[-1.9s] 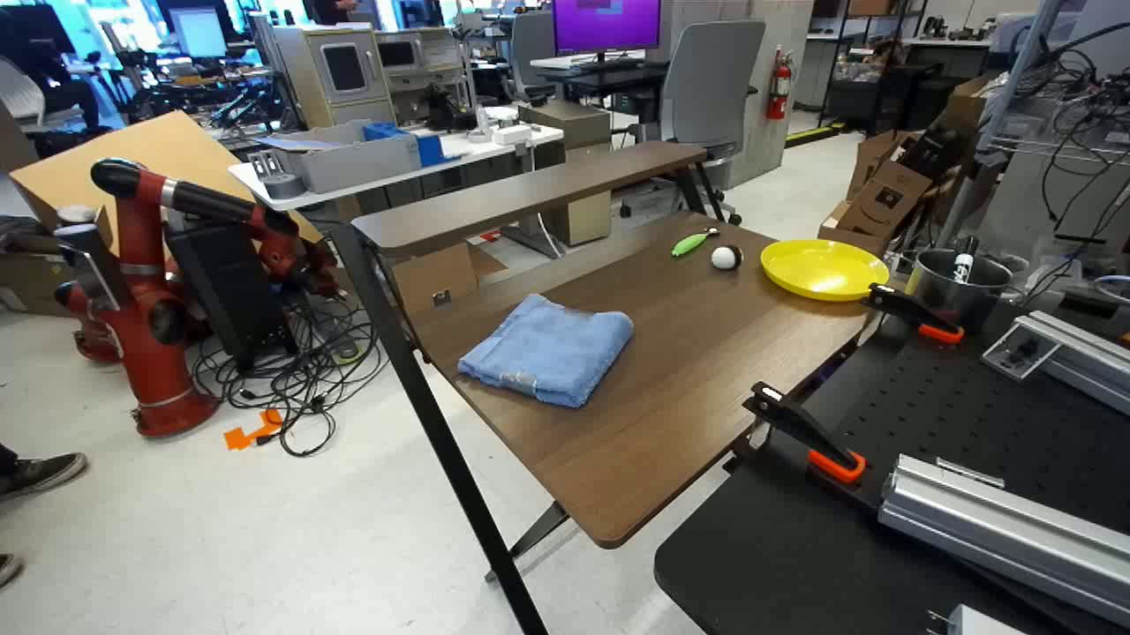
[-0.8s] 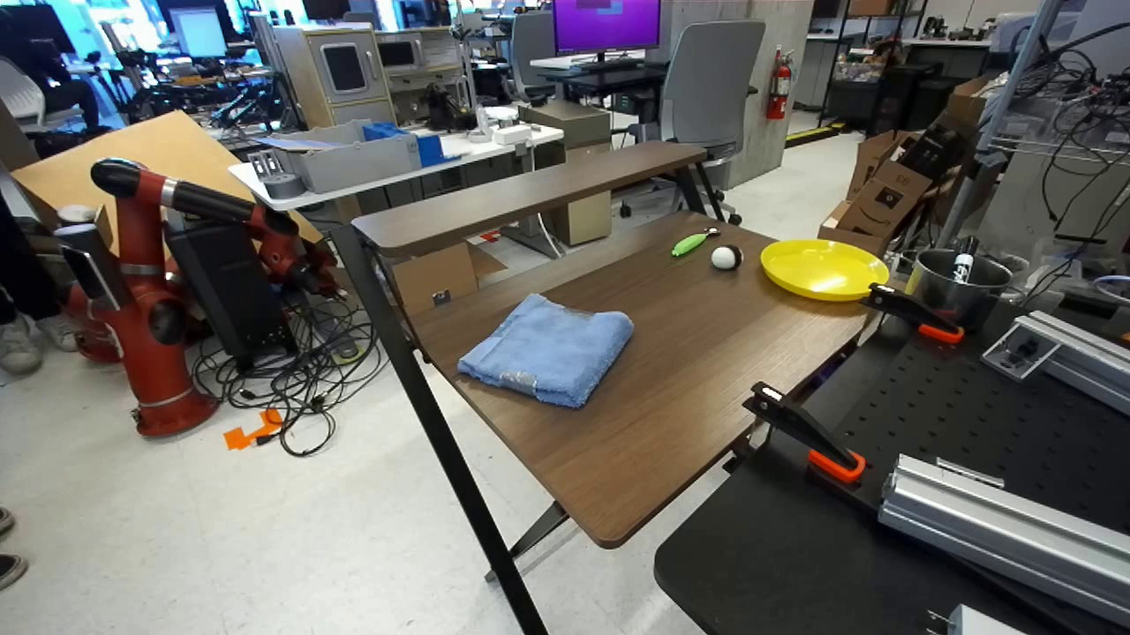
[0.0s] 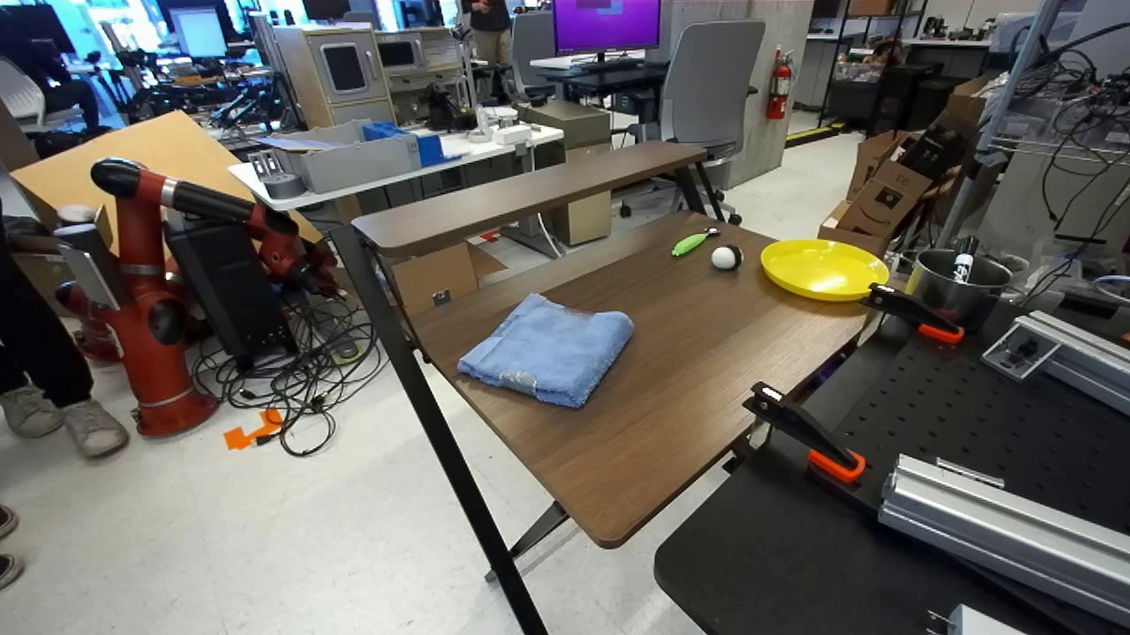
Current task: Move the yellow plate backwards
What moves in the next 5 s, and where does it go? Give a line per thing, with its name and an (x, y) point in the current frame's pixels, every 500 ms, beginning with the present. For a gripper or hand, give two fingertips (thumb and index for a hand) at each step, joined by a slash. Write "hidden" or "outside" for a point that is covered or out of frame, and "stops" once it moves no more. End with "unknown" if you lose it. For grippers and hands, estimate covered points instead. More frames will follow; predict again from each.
human hand: outside outside (67, 74)/(81, 86) outside outside (539, 69)/(539, 79) (551, 51)/(553, 60) outside outside outside outside
gripper: outside outside outside (876, 14)/(843, 12) (875, 62)/(849, 63) (864, 103)/(842, 110) (846, 153)/(823, 163) (838, 184)/(815, 194) (838, 207)/(815, 216) (836, 224)/(814, 233) (830, 239)/(811, 247)

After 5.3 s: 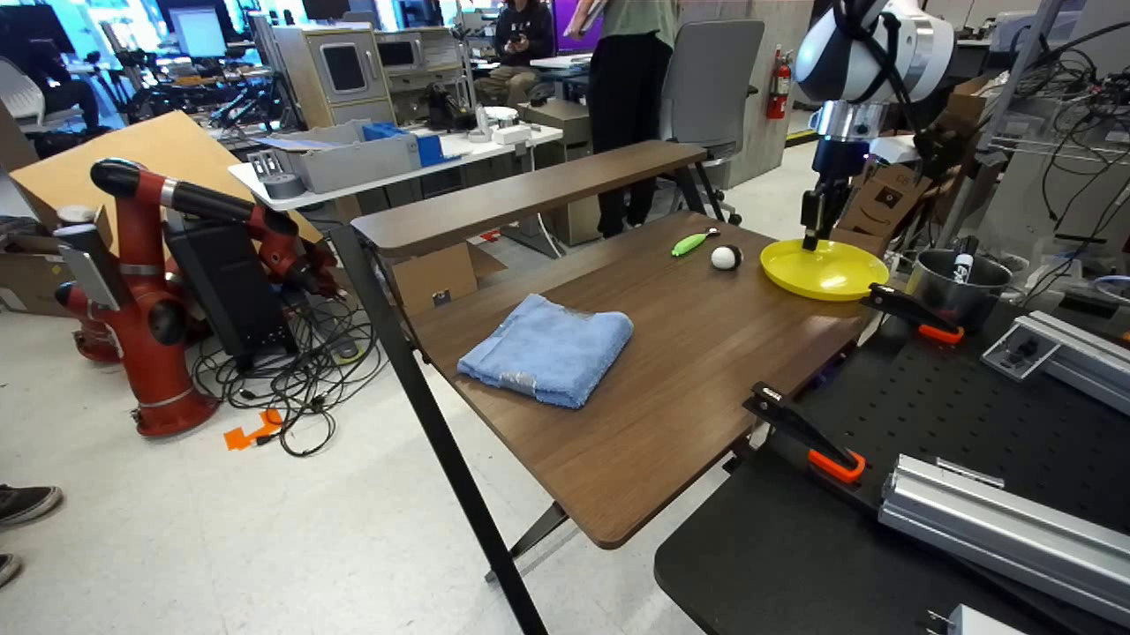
yellow plate: (825, 270) (792, 260) (784, 250) (783, 242) (764, 221) (741, 197) (680, 203) (635, 211) (622, 233) (611, 256) (609, 262)
black and white ball: (726, 258) (702, 249) stops
human hand: outside (554, 32)/(556, 39) (565, 44)/(567, 51) (578, 59)/(582, 66) (582, 64)/(586, 72) (584, 67)/(588, 76) (584, 71)/(590, 79) (586, 74)/(593, 83) (592, 80)/(600, 90) (599, 87)/(608, 97) (526, 83)/(533, 94)
gripper: (822, 245)/(811, 249) (812, 243)/(811, 243) (809, 240)/(808, 241) (806, 222)/(806, 222) (797, 192)/(796, 192) (765, 177)/(764, 177) (707, 184)/(706, 184) (668, 194)/(668, 194) (654, 221)/(653, 221) (647, 240)/(646, 240) (647, 246)/(646, 246)

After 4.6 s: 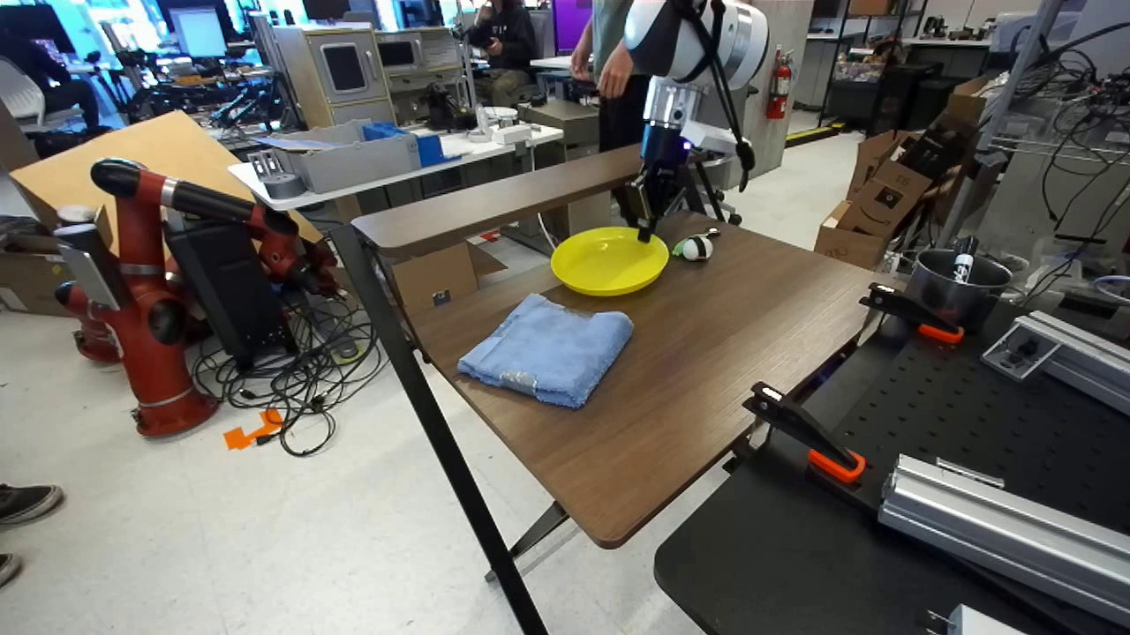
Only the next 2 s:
human hand: (600, 88)/(609, 99) (507, 81)/(514, 93) (414, 74)/(419, 86) (339, 77)/(344, 91) (342, 120)/(352, 138)
gripper: (647, 242)/(646, 242) (646, 246)/(645, 247) (651, 245)/(641, 248) (661, 232)/(635, 239) (669, 214)/(640, 221)

